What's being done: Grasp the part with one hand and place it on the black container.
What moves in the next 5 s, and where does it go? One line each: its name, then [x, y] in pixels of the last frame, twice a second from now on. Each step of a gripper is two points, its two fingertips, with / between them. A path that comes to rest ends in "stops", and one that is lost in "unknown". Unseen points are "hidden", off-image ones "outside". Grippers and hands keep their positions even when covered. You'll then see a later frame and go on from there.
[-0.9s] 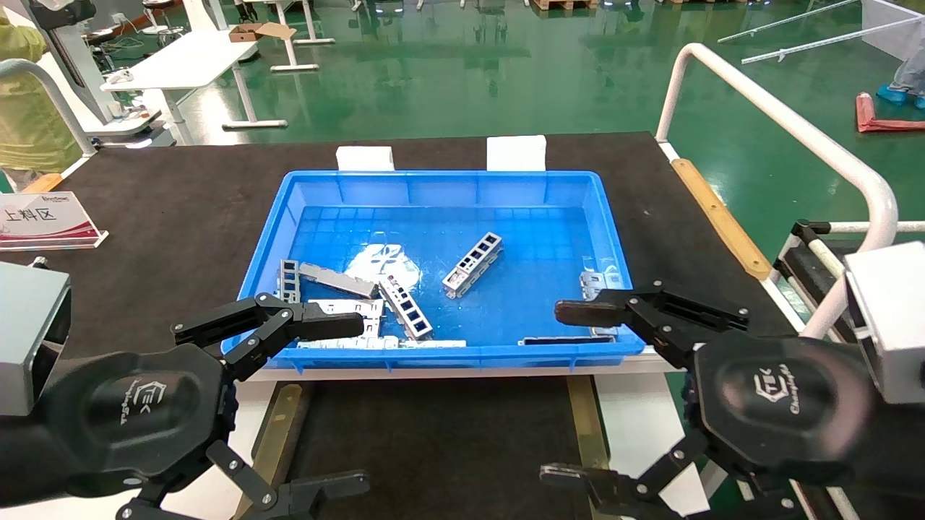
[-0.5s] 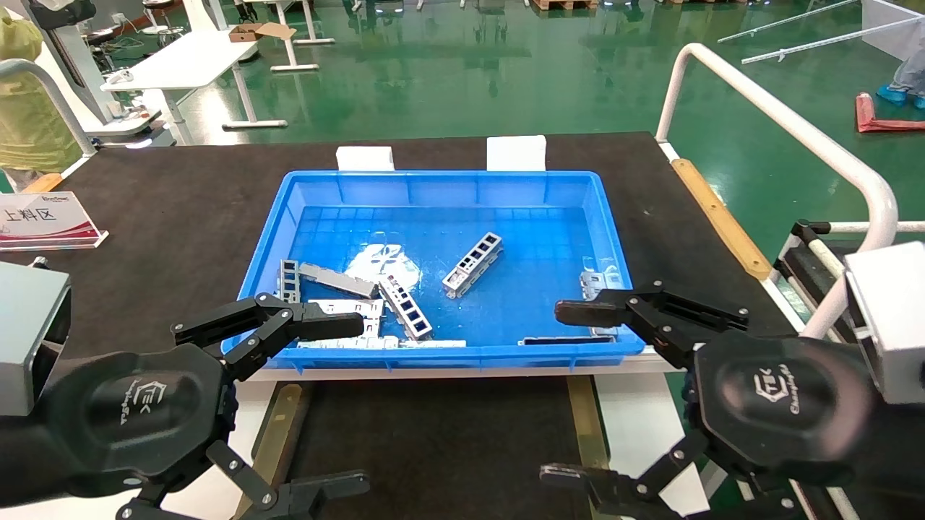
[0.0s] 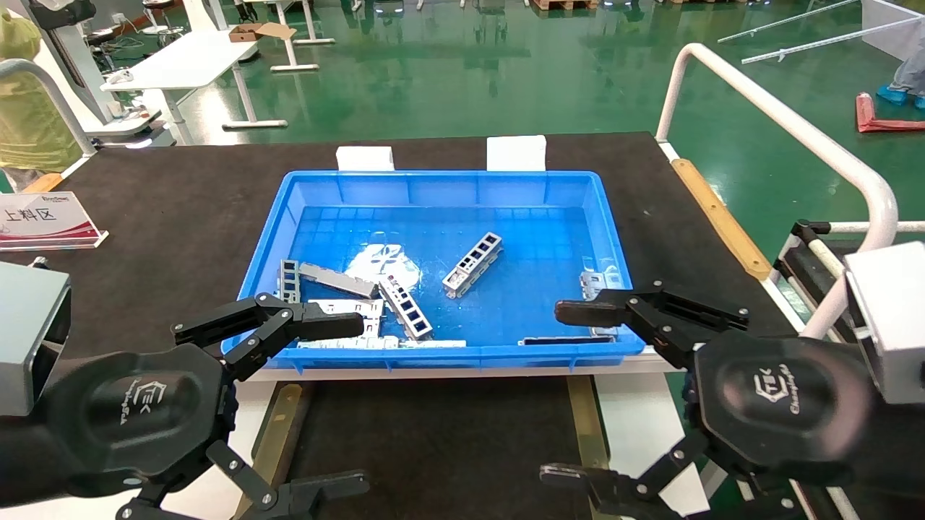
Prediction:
grey metal part with square holes: [473, 264] [473, 264] [473, 264] [473, 264] [473, 264] [473, 264] [473, 264] [473, 264] [476, 264] [495, 251] [509, 285]
robot's left gripper: [344, 472]/[344, 342] [370, 442]/[362, 329] [431, 349]/[406, 279] [480, 282]/[447, 237] [485, 273]/[450, 237] [477, 283]/[441, 250] [477, 289]/[442, 258] [472, 286]/[444, 264] [469, 276]/[456, 266] [483, 249]/[475, 242] [483, 305]/[477, 295]
robot's right gripper: [555, 475]/[555, 310] [555, 475]/[555, 310] [555, 475]/[555, 310] [555, 475]/[555, 310] [555, 475]/[555, 310] [555, 475]/[555, 310] [552, 470]/[552, 313] [537, 445]/[540, 328] [525, 406]/[526, 357] [523, 386]/[523, 375] [523, 385]/[523, 377]

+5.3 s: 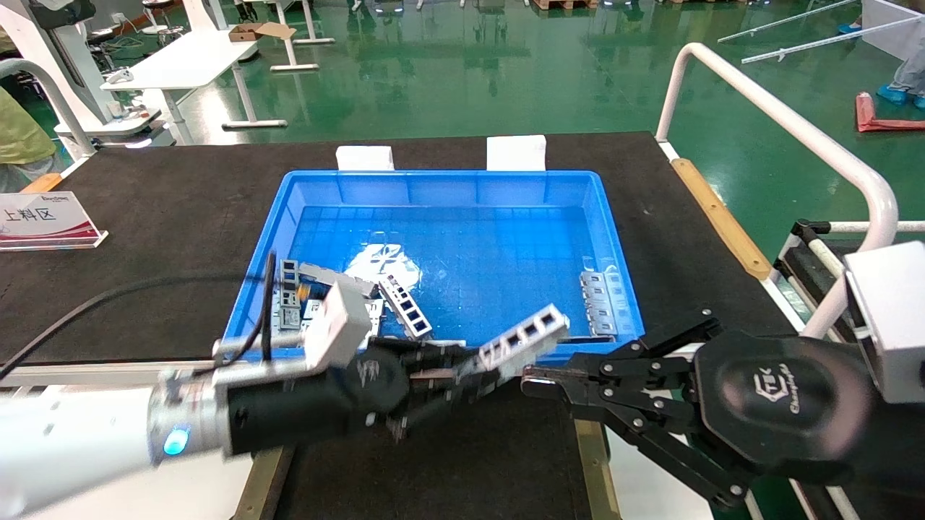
grey metal part with square holes: [512, 350] [489, 415] [470, 463] [463, 439] stops
robot's left gripper: [479, 373]/[473, 361] [465, 488]/[458, 475] [459, 485]/[450, 478] [458, 453]/[450, 452] [456, 442]/[447, 444] [451, 448]/[442, 450] [452, 448]/[439, 451] [460, 448]/[431, 447] [476, 474]/[434, 455] [475, 498]/[433, 460] unknown
robot's right gripper: [523, 385]/[523, 377] [523, 385]/[523, 377] [523, 385]/[523, 377] [523, 385]/[523, 377] [523, 385]/[523, 377] [523, 385]/[523, 376] [523, 393]/[524, 369] [529, 424]/[531, 343] [545, 459]/[546, 319] [554, 474]/[554, 310] unknown

